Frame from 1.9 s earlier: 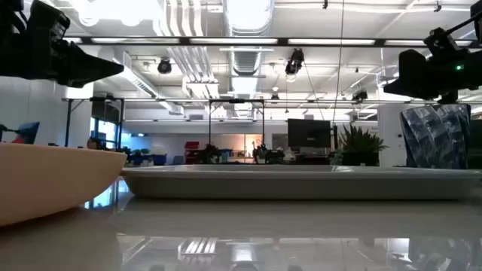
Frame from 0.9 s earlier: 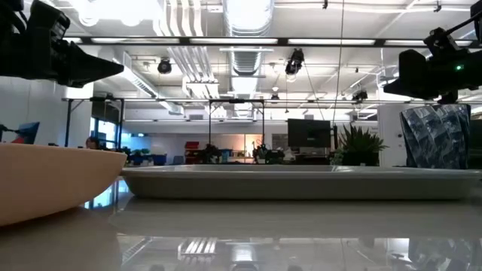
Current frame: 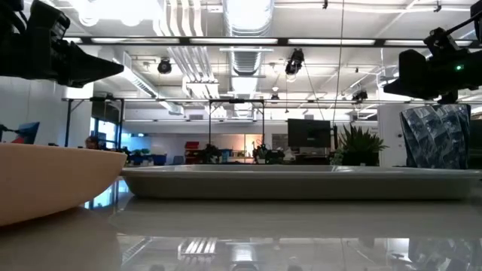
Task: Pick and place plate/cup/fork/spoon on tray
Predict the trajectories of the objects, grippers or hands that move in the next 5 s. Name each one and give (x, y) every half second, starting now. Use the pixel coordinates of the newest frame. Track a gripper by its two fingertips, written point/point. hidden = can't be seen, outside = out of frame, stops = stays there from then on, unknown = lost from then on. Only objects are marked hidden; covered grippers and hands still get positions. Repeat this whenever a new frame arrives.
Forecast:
robot's left gripper: (120, 73)/(120, 73) (120, 73)/(120, 73) (120, 73)/(120, 73) (120, 73)/(120, 73) (121, 59)/(121, 59) (115, 23)/(115, 23) (115, 24)/(115, 24) stops
robot's right gripper: (377, 107)/(378, 107) (377, 107)/(378, 107) (375, 105)/(375, 105) (369, 90)/(369, 90) (363, 71)/(363, 71) (350, 63)/(350, 63) (369, 78)/(369, 78) (427, 86)/(427, 86) (422, 93)/(423, 93) (406, 107)/(413, 110) (408, 122)/(412, 124)

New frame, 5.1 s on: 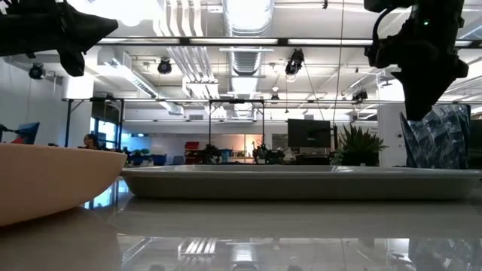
blue textured cup: (437, 145) (430, 142) (396, 101) (332, 96) (271, 105) (247, 126) (223, 147) stops
robot's right gripper: (408, 122)/(411, 123) (408, 118)/(408, 118) (376, 78)/(376, 78) (318, 75)/(318, 75) (260, 84)/(260, 84) (222, 113)/(222, 113) (212, 121)/(212, 121) (209, 119)/(212, 121) (230, 69)/(233, 74) (265, 17)/(264, 21) (297, 24)/(296, 28)

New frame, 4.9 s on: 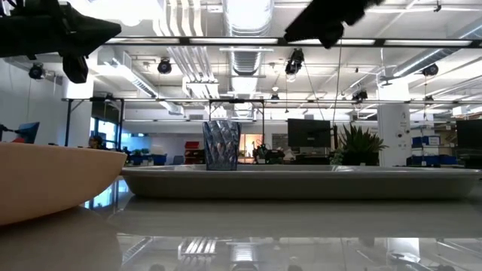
peach plate: (19, 181) (19, 181) (19, 181) (19, 181) (19, 181) (19, 181) (19, 181) (19, 181) (19, 181) (15, 181) (21, 92)
robot's left gripper: (120, 32)/(120, 32) (132, 47)/(132, 47) (165, 9)/(165, 9) (139, 47)/(139, 47) (43, 78)/(43, 78) (38, 109)/(36, 107) (70, 144)/(45, 133) (77, 159)/(54, 153) (72, 169)/(48, 165) (49, 169)/(45, 168) (43, 134)/(43, 134)
robot's right gripper: (289, 22)/(287, 26) (331, 30)/(329, 33) (349, 44)/(346, 47) (350, 51)/(348, 54) (347, 54)/(345, 57) (345, 57)/(343, 60) stops

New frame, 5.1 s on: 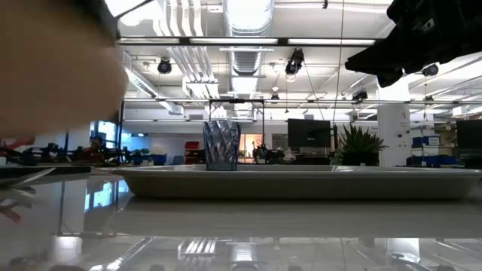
peach plate: (23, 69) (120, 2) (190, 60) (259, 118) (284, 149) (276, 154) (272, 160) (271, 166) stops
robot's left gripper: (53, 107)/(53, 107) (150, 46)/(150, 46) (205, 81)/(205, 81) (221, 113)/(221, 113) (218, 134)/(218, 134) (212, 141)/(212, 141) (204, 146)/(206, 145) (207, 141)/(212, 139) (236, 47)/(238, 43) (232, 16)/(233, 12) (225, 8)/(225, 3)
robot's right gripper: (345, 59)/(343, 62) (350, 63)/(348, 65) (367, 29)/(365, 32) (380, 18)/(377, 21) (380, 18)/(377, 21) (380, 20)/(378, 22) (380, 20)/(378, 23) (380, 20)/(378, 23) (373, 30)/(371, 34) (421, 54)/(419, 60) outside

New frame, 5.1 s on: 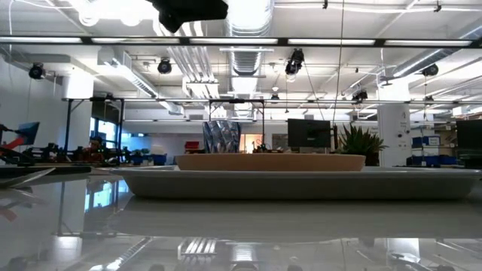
red-handled fork: hidden hidden hidden hidden hidden hidden (479, 110) (415, 83) (344, 100) (299, 128) (293, 148)
robot's left gripper: (223, 12)/(224, 8) (217, 6)/(218, 2) (217, 11)/(217, 6) (217, 11)/(217, 6) (215, 16)/(215, 12) (212, 22)/(213, 18) (192, 15)/(193, 12) (181, 16)/(182, 12) stops
robot's right gripper: outside outside outside outside outside outside outside (411, 77)/(411, 78) (315, 100)/(315, 100) (286, 134)/(285, 134) (282, 155)/(281, 155)

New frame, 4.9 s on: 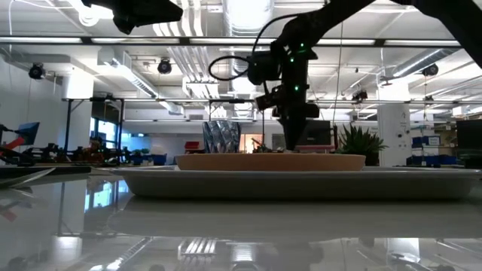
metal spoon: (11, 180) (11, 180) (11, 180) (11, 180) (11, 180) (11, 180) (11, 180) (11, 180) (11, 180) (17, 168) (38, 123)
robot's left gripper: (178, 14)/(179, 11) (178, 14)/(179, 10) (178, 13)/(179, 10) (178, 15)/(179, 12) (164, 51)/(165, 48) (81, 110)/(83, 106) outside outside outside outside (45, 104)/(43, 103)
robot's right gripper: (282, 151)/(282, 151) (280, 171)/(280, 170) (275, 170)/(273, 168) (286, 147)/(285, 147) (268, 86)/(268, 87) (292, 56)/(292, 56) (299, 67)/(299, 68) (300, 69)/(299, 70) stops

